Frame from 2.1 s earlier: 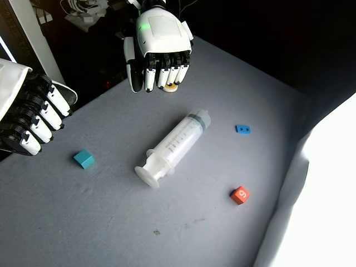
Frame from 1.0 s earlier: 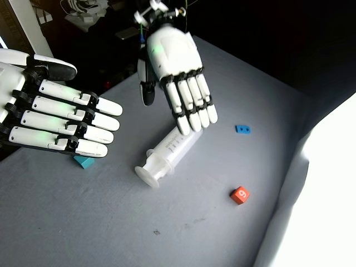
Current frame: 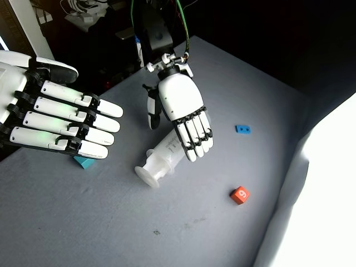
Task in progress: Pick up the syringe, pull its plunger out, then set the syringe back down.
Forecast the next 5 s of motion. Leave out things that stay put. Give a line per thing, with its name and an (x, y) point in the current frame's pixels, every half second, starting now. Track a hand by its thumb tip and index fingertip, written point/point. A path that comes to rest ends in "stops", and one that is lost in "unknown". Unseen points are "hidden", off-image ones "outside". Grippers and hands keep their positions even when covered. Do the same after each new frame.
large clear plastic syringe: (174, 147) (174, 147) (172, 146) (168, 144) (165, 139) (163, 132) (165, 124) (165, 121) (166, 120) (167, 120) (162, 123)
left robot hand: (77, 74)/(122, 112) (77, 75)/(122, 114) (77, 76)/(121, 114) (77, 76)/(121, 113) (81, 88)/(127, 120) (88, 110)/(137, 133) (97, 128)/(149, 140) (118, 140)/(164, 149) (123, 145)/(162, 149) (129, 149)/(160, 149) (122, 150)/(156, 150)
right robot hand: (154, 129)/(192, 161) (155, 133)/(195, 163) (156, 136)/(194, 160) (157, 138)/(187, 153) (154, 133)/(183, 148) (152, 123)/(180, 142) (154, 112)/(183, 132) (153, 109)/(183, 131) (154, 109)/(185, 131) (155, 108)/(186, 130) (151, 109)/(182, 131)

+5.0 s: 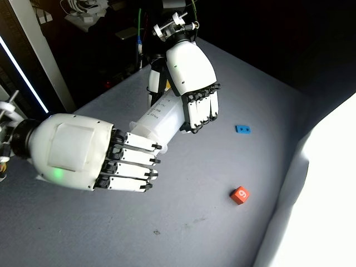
large clear plastic syringe: (162, 123) (152, 129) (139, 137) (130, 145) (128, 146) (147, 148) (155, 143) (158, 138) (159, 133) (157, 135) (155, 137)
left robot hand: (122, 150)/(156, 150) (103, 156)/(135, 161) (78, 160)/(110, 176) (60, 169)/(90, 189) (55, 175)/(84, 197) (69, 154)/(103, 221) (73, 145)/(106, 226) (74, 141)/(108, 221) (76, 137)/(111, 214) (76, 137)/(112, 212) (76, 136)/(113, 210)
right robot hand: (151, 109)/(182, 131) (144, 110)/(175, 134) (141, 108)/(172, 135) (142, 108)/(172, 135) (145, 108)/(176, 133) (158, 109)/(190, 129) (162, 106)/(194, 125) (164, 104)/(193, 122) (166, 104)/(191, 121) (162, 109)/(187, 123) (158, 113)/(183, 126)

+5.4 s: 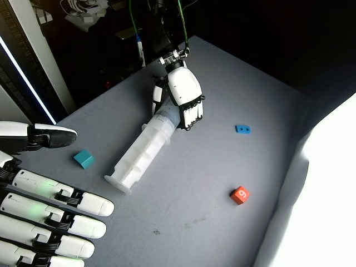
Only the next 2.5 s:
left robot hand: (76, 135)/(113, 209) (76, 143)/(114, 207) (77, 139)/(98, 196) (79, 135)/(81, 186) (79, 134)/(67, 175) (77, 143)/(60, 162)
right robot hand: (155, 117)/(180, 129) (150, 120)/(189, 136) (142, 109)/(181, 124) (135, 98)/(173, 112) (132, 90)/(165, 100) (146, 90)/(160, 92)

